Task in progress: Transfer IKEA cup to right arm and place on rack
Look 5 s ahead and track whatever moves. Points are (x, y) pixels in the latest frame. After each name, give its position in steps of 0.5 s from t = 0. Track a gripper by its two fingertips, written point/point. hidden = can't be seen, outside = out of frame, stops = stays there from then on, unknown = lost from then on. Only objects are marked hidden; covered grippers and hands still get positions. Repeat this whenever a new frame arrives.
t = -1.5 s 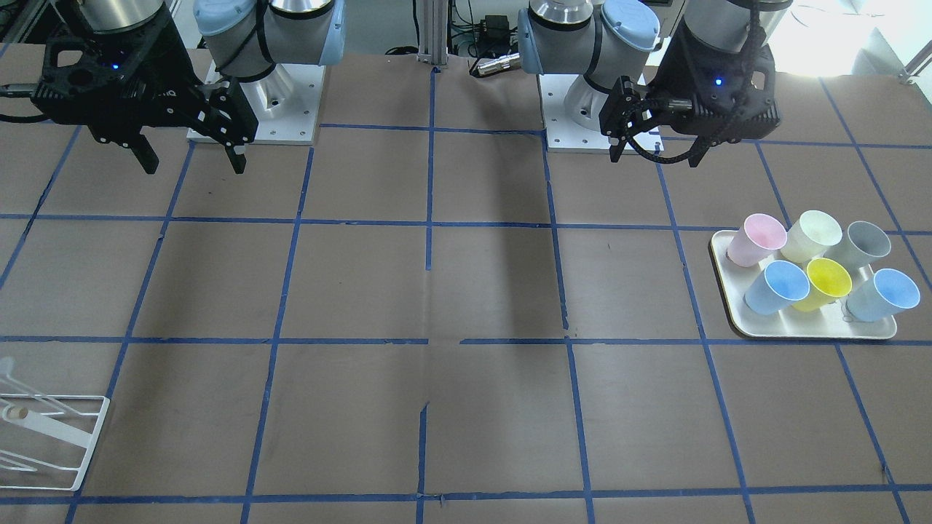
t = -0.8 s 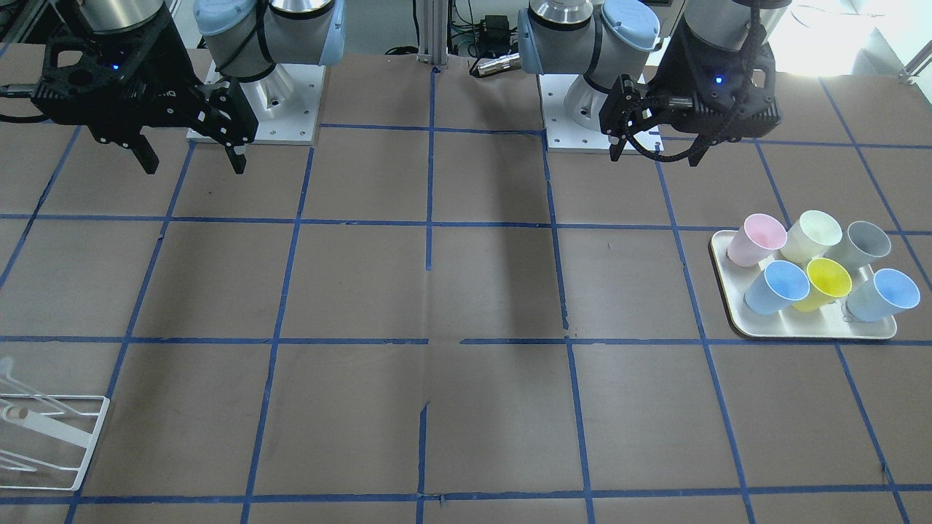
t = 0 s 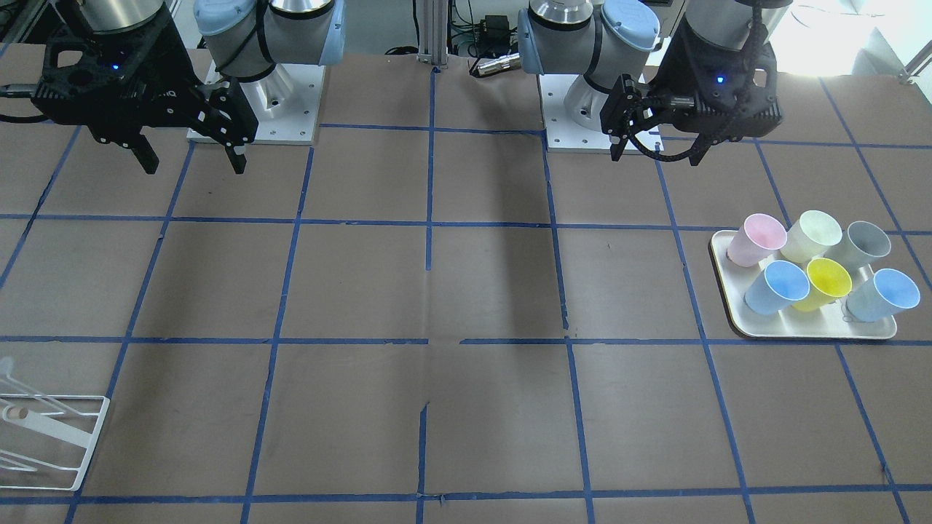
robot's left gripper: (691, 162)/(620, 158) (766, 183)/(698, 169) (853, 246)/(793, 222) (900, 282)/(844, 253) (903, 288)/(853, 259) (889, 291)/(841, 261) (888, 303)/(839, 274) (874, 310)/(830, 282) (859, 310)/(823, 286) (839, 300)/(836, 298) (856, 300)/(854, 299)

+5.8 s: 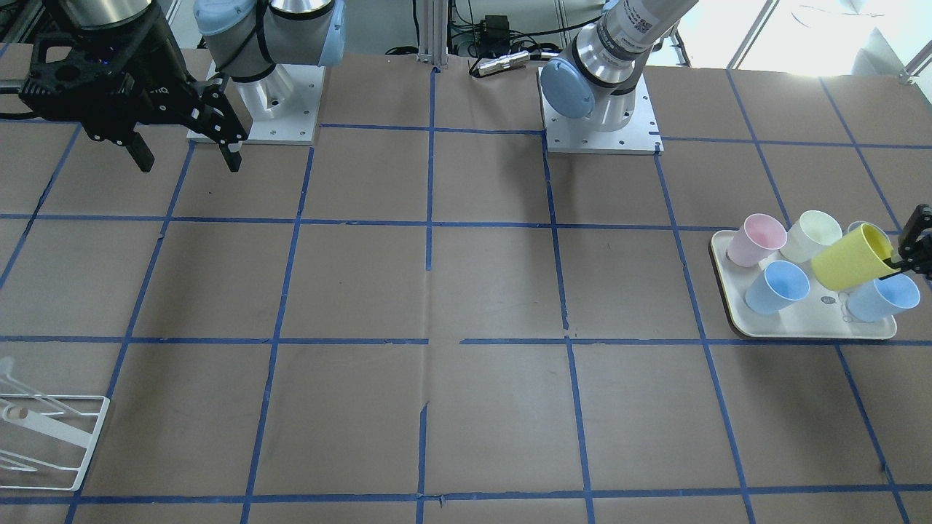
yellow plastic cup: (852, 258) (699, 221) (577, 181) (485, 149) (421, 127) (357, 104) (320, 90) (318, 87) stops
robot's left gripper: (849, 265)/(848, 264) (715, 241)/(715, 239) (593, 199)/(593, 197) (452, 158)/(452, 156) (363, 140)/(363, 139) (333, 122)/(333, 120) (324, 110)/(324, 108) stops
robot's right gripper: (233, 160)/(154, 161) (228, 136)/(160, 138) (196, 107)/(158, 110) (170, 86)/(165, 95) (186, 75)/(203, 92) (210, 67)/(228, 75) (228, 76)/(245, 72) (259, 71)/(275, 67) (275, 72)/(287, 71) (294, 69)/(298, 69) (295, 73)/(298, 73)

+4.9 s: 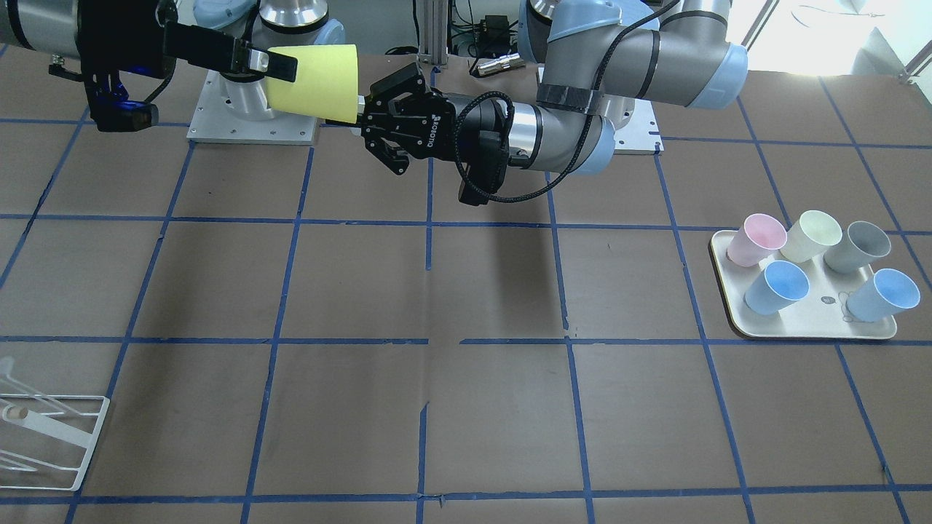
yellow plastic cup: (315, 82) (315, 83) (315, 84) (315, 86) (315, 88) (309, 92) (274, 105) (206, 144) (123, 196) (62, 248) (35, 298)
robot's left gripper: (323, 111)/(323, 110) (323, 112)/(323, 110) (323, 112)/(323, 110) (323, 112)/(323, 110) (322, 124)/(324, 102) (332, 144)/(339, 76) (346, 148)/(354, 80) (405, 181)/(408, 115) (477, 235)/(461, 186) (575, 286)/(530, 259) (692, 261)/(625, 246)
robot's right gripper: (295, 70)/(299, 70) (292, 79)/(296, 78) (291, 81)/(297, 82) (295, 84)/(299, 85) (295, 85)/(298, 87) (292, 87)/(296, 88) (262, 91)/(262, 94) (200, 136)/(181, 134) (127, 182)/(90, 175) (59, 242)/(11, 236) (17, 316)/outside

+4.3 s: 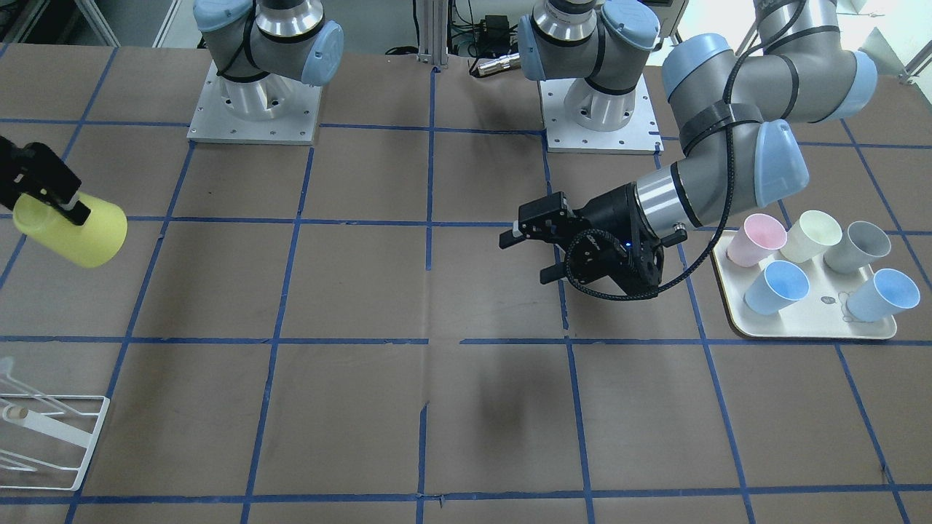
yellow plastic cup: (71, 229) (45, 279) (19, 330) (9, 361) (15, 373) (23, 376) stops
robot's left gripper: (533, 273)/(498, 240) (656, 278)/(596, 261) (718, 233)/(641, 220) (711, 223)/(634, 213) (723, 212)/(648, 208) (710, 210)/(637, 208) (708, 203)/(636, 200) stops
robot's right gripper: (84, 211)/(39, 205) (27, 291)/outside outside outside (8, 367)/outside (15, 374)/outside (7, 334)/outside (45, 233)/outside (120, 170)/(43, 171) (244, 141)/(165, 147) (280, 151)/(199, 159)

